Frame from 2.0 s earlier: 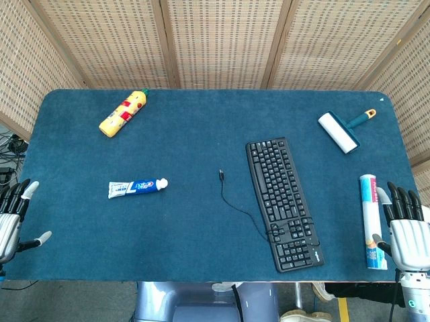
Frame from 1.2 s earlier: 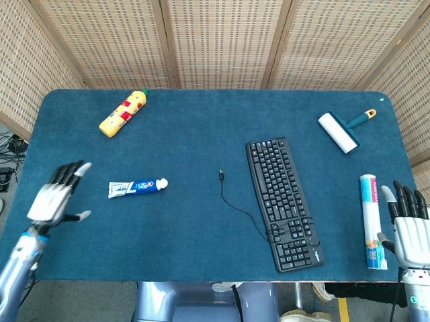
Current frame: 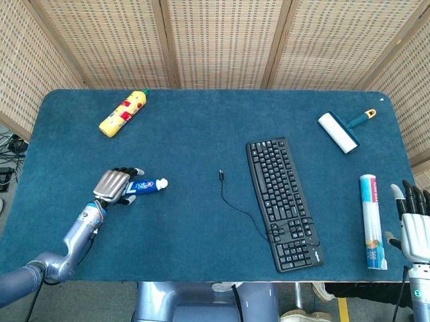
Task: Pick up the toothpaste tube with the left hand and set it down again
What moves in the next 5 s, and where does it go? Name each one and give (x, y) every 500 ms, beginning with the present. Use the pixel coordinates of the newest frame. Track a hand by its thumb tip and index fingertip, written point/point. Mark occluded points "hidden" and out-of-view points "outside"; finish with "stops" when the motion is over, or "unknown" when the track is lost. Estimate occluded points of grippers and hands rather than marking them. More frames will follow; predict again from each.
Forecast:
blue and white toothpaste tube: (137, 187) (137, 187) (136, 186) (141, 176) (164, 164) (187, 158) (201, 156) (213, 156) (221, 157) (224, 156) (231, 159)
left robot hand: (135, 197)/(144, 173) (136, 197)/(142, 178) (136, 191)/(140, 179) (139, 182)/(144, 170) (160, 170)/(167, 157) (183, 164)/(190, 151) (198, 162)/(205, 149) (209, 162)/(216, 149) (217, 163)/(223, 150) (221, 162)/(228, 149) (228, 165)/(233, 152)
right robot hand: (386, 232)/(392, 184) (387, 232)/(394, 184) (386, 232)/(393, 184) (378, 226)/(383, 179) (349, 195)/(351, 150) (305, 168)/(307, 122) (274, 162)/(273, 117) (259, 154)/(252, 115) (244, 144)/(239, 105) (234, 141)/(233, 104) (228, 138)/(229, 101)

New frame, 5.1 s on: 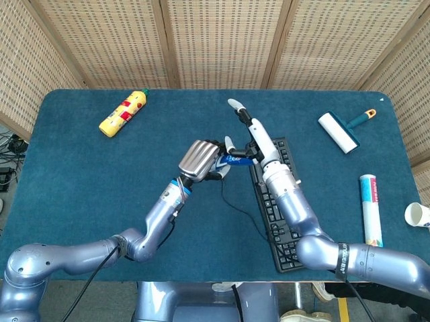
blue and white toothpaste tube: (232, 160) (231, 160) (228, 157) (229, 155) (230, 155) (232, 155) (229, 153) (223, 150) (181, 171) (168, 188) (168, 192)
left robot hand: (230, 166)/(234, 153) (228, 166)/(233, 152) (225, 163)/(231, 149) (226, 161)/(232, 147) (228, 162)/(234, 147) (231, 162)/(236, 147) (227, 160)/(231, 145) (219, 158)/(223, 143) (179, 176)/(185, 164) (165, 194)/(174, 177) (151, 202)/(162, 160)
right robot hand: (227, 137)/(228, 100) (229, 138)/(231, 101) (233, 135)/(236, 99) (237, 129)/(244, 93) (238, 128)/(247, 93) (240, 126)/(251, 92) (247, 123)/(259, 89) (257, 119)/(270, 83) (295, 158)/(304, 103) (341, 192)/(336, 145) (350, 199)/(350, 152)

